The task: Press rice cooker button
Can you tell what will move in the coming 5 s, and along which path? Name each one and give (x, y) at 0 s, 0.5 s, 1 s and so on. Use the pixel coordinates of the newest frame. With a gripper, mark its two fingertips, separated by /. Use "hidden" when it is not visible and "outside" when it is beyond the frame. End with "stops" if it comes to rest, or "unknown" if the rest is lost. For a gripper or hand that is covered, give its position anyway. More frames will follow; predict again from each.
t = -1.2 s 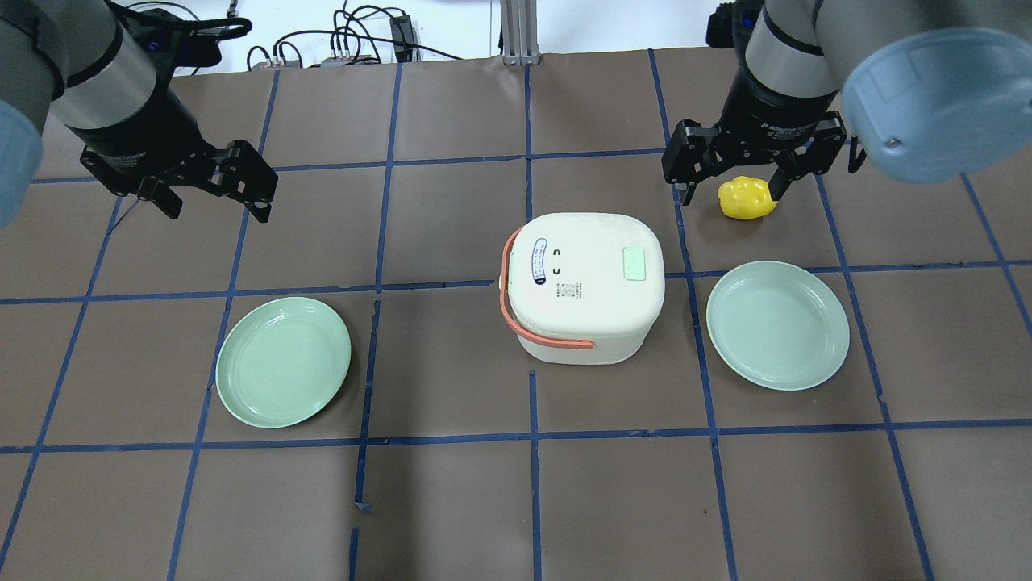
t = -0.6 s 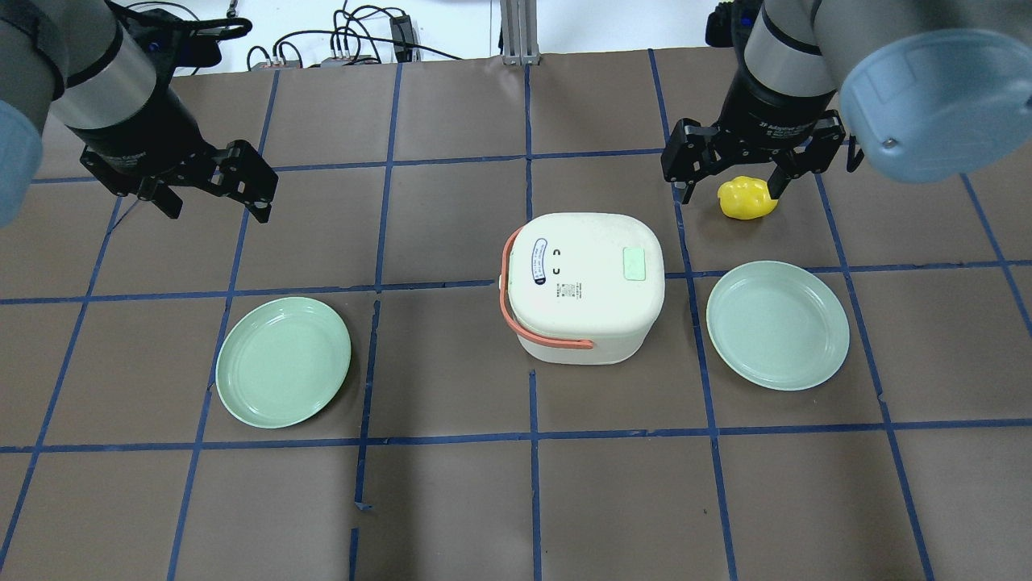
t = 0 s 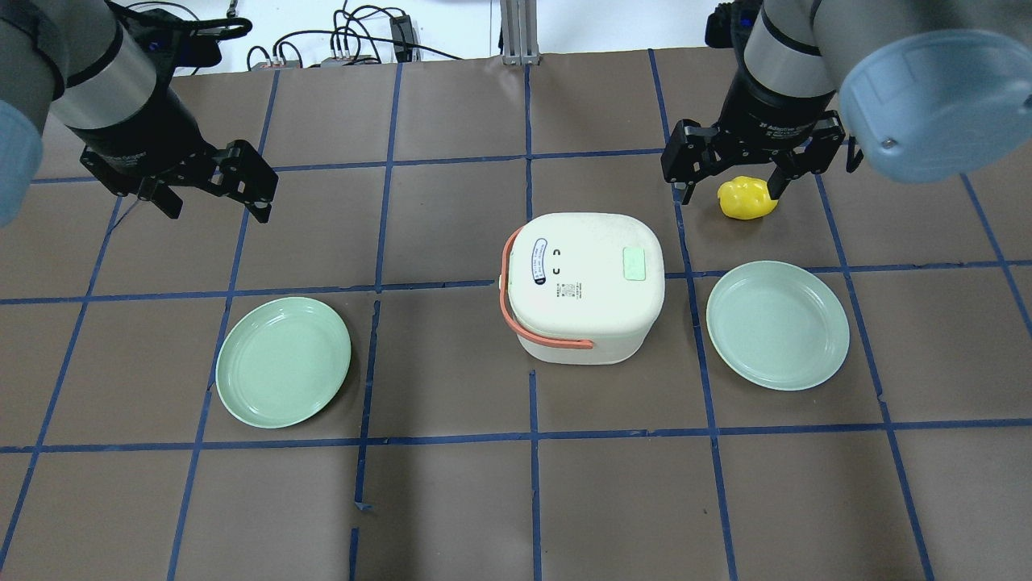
robot's right gripper: (685, 197)/(768, 194) (685, 194)/(768, 190) (682, 196)/(765, 193) (666, 195)/(751, 197) (621, 203)/(699, 209) (636, 263)/(648, 264) (631, 269)/(632, 269) stops

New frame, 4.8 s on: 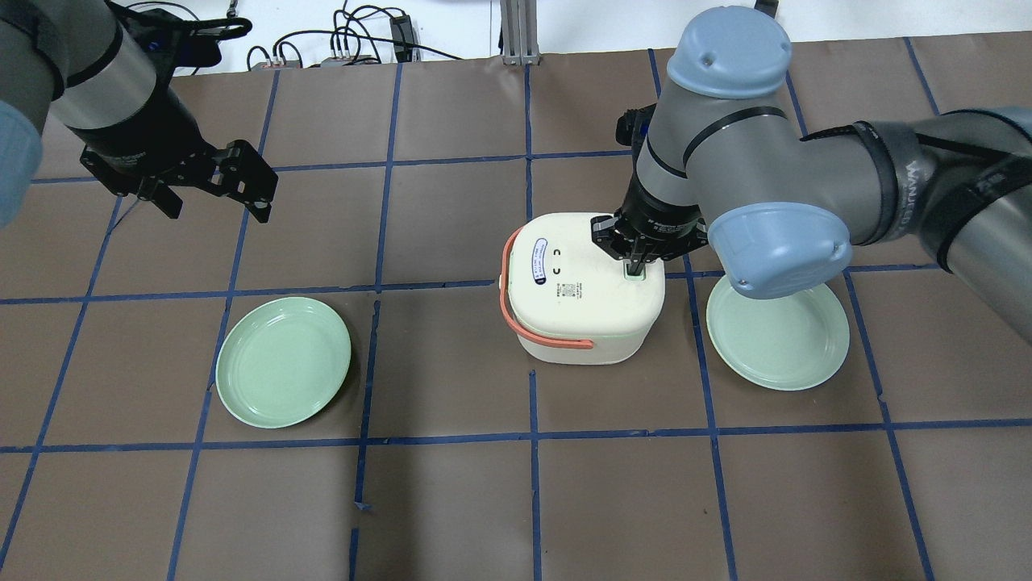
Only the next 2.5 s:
white rice cooker lid: (585, 273) (587, 264) (546, 235) (518, 231) stops
robot's right gripper: (631, 267)/(632, 267) (632, 235)/(645, 236) (668, 176)/(735, 176) (691, 173)/(774, 168) (695, 180)/(779, 173) (694, 185)/(777, 178)

